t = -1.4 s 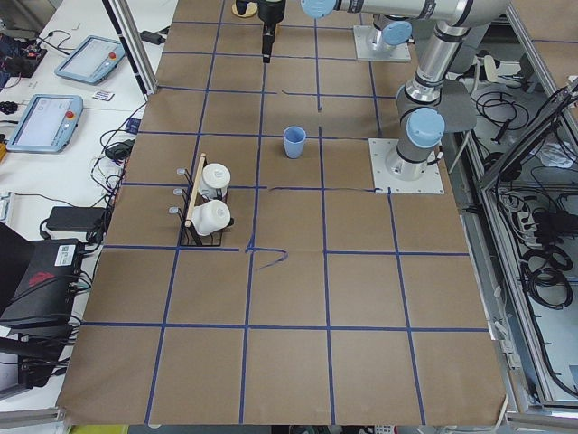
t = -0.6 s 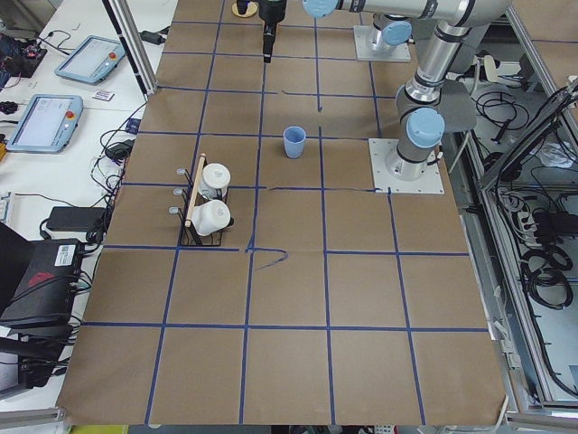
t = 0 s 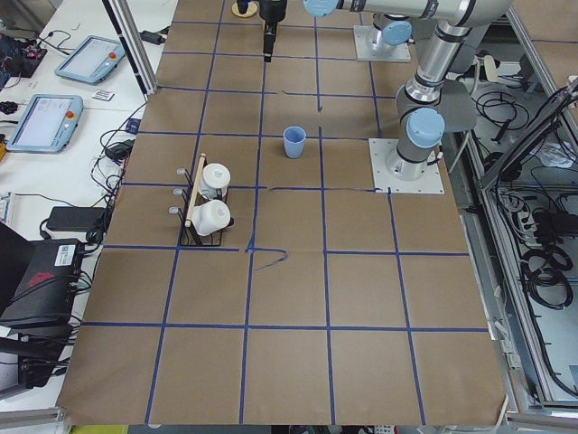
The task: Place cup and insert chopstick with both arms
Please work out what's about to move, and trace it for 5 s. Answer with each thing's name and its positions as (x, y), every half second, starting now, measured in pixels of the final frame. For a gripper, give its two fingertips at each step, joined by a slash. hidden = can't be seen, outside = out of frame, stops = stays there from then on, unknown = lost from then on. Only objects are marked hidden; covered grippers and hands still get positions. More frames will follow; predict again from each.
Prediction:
light blue cup: (294, 142) (294, 142) (294, 142) (294, 142) (294, 142) (294, 142) (294, 142) (294, 142) (294, 142) (294, 142) (279, 123)
robot's left gripper: (268, 63)/(270, 45) (268, 63)/(270, 45) (268, 63)/(270, 45) (268, 63)/(270, 45) (268, 63)/(270, 45) (268, 63)/(270, 45) (269, 70)/(271, 52) (289, 111)/(288, 93) (297, 135)/(295, 119) (296, 136)/(295, 129) (284, 128)/(284, 127)

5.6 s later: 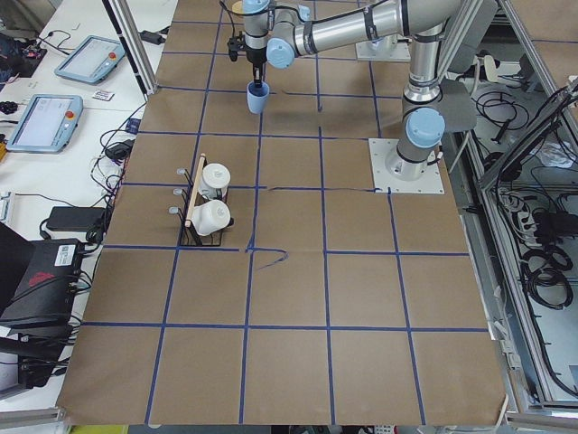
light blue cup: (257, 98) (247, 90) (237, 82) stops
robot's left gripper: (260, 90)/(260, 89) (246, 74)/(247, 74) (241, 74)/(241, 73) (241, 75)/(241, 74) (241, 67)/(243, 57) (255, 50)/(258, 33) (288, 54)/(290, 36) (296, 66)/(297, 48) (288, 66)/(289, 48) stops
robot's right gripper: outside outside outside outside outside outside outside outside outside outside (254, 5)/(254, 4)

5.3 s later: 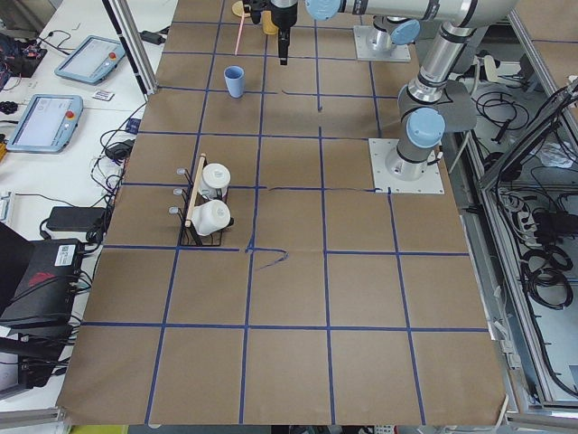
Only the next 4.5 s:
pink chopstick: (240, 33) (241, 47) (241, 60) (242, 69) stops
robot's right gripper: (247, 17)/(247, 16) (248, 33)/(248, 31) (246, 45)/(247, 44) (244, 51)/(245, 50) (242, 51)/(243, 48) (238, 16)/(238, 11) outside outside stops

